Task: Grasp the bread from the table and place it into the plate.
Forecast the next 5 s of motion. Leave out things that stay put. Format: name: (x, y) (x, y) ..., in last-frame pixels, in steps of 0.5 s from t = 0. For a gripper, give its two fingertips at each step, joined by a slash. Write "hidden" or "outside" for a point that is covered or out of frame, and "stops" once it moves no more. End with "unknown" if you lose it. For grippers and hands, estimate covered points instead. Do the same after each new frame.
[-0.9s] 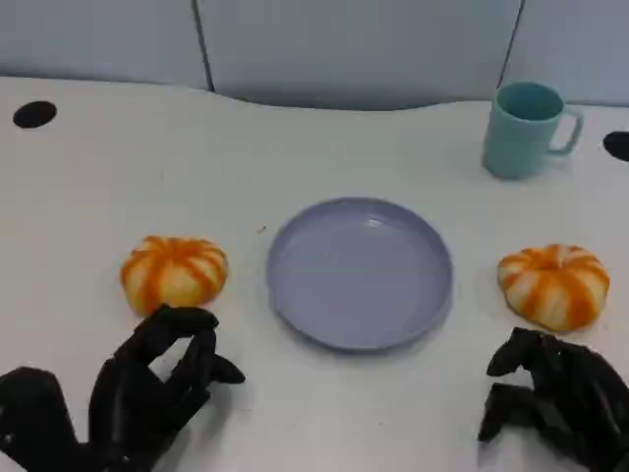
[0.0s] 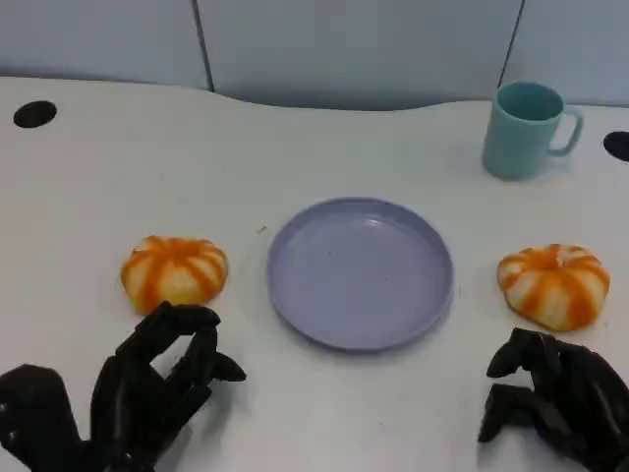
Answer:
orange striped bread: (174, 274) (174, 274) (174, 274) (174, 274) (174, 274) (174, 274) (176, 274) (178, 277) (180, 281) (186, 252) (256, 203)
left gripper: (243, 377)/(216, 319) (234, 356)/(230, 288) (220, 335)/(233, 248) (201, 312)/(231, 203) (184, 307)/(217, 210) (175, 307)/(206, 231) (174, 308)/(206, 245) (178, 309)/(209, 253) (185, 313)/(212, 262) (195, 285)/(210, 238) (261, 241)/(279, 192)
right gripper: (483, 439)/(490, 373) (481, 436)/(489, 371) (478, 435)/(486, 370) (473, 433)/(481, 369) (472, 435)/(480, 371) (473, 437)/(481, 372) (478, 448)/(486, 382) (484, 457)/(492, 391) (483, 454)/(493, 390) (480, 453)/(489, 389) (477, 453)/(485, 389)

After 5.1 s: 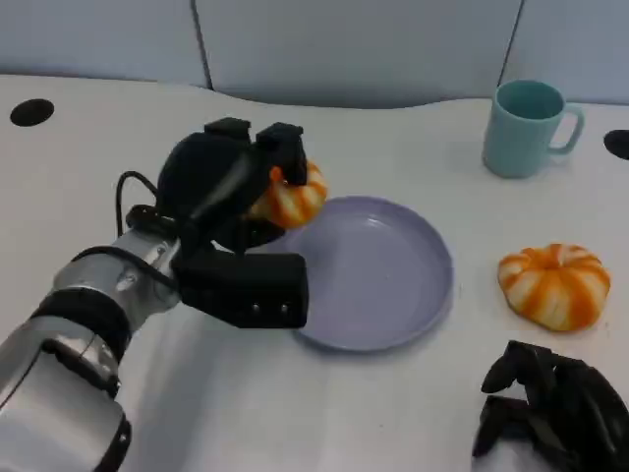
orange striped bread: (273, 193) (354, 207) (371, 227) (353, 263) (347, 289) stops
left gripper: (277, 232)/(297, 182) (349, 245)/(378, 201) (361, 264)/(395, 223) (339, 289)/(387, 253) (322, 295)/(398, 235) (335, 271)/(406, 180) (341, 269)/(369, 159) (310, 269)/(316, 166) (285, 297)/(274, 214) (263, 332)/(234, 270) (252, 368)/(224, 304)

